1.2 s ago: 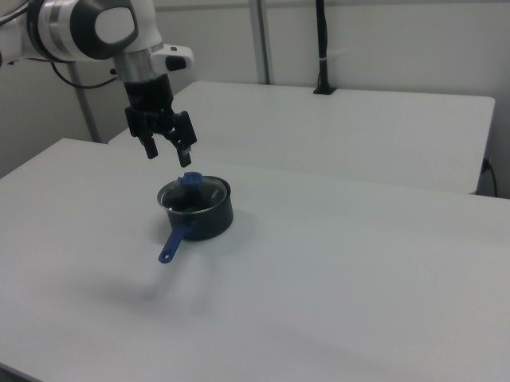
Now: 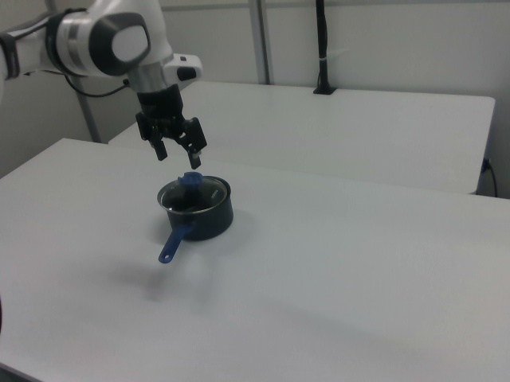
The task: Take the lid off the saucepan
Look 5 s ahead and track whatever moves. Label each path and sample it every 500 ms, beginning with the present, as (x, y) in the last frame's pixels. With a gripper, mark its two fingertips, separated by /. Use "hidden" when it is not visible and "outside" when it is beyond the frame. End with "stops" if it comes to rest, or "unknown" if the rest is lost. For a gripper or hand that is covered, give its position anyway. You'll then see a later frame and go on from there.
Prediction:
glass lid with blue knob: (192, 194) (192, 194) (192, 194) (193, 194) (194, 194) (212, 194) (224, 223) (231, 271) (228, 275) (225, 280) (224, 283)
gripper: (196, 167)/(166, 159) (194, 171)/(166, 161) (204, 180)/(179, 169) (203, 182)/(179, 174) (203, 182)/(186, 177) (217, 175)/(198, 172) (249, 204)/(226, 201) (243, 255)/(220, 252) (228, 267)/(205, 264) (240, 268)/(207, 265) (243, 202)/(207, 201)

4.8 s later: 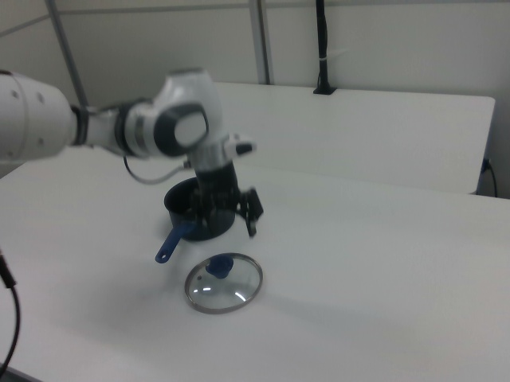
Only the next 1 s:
gripper: (253, 235)/(217, 233) (210, 172)/(177, 170) (173, 158)/(144, 151)

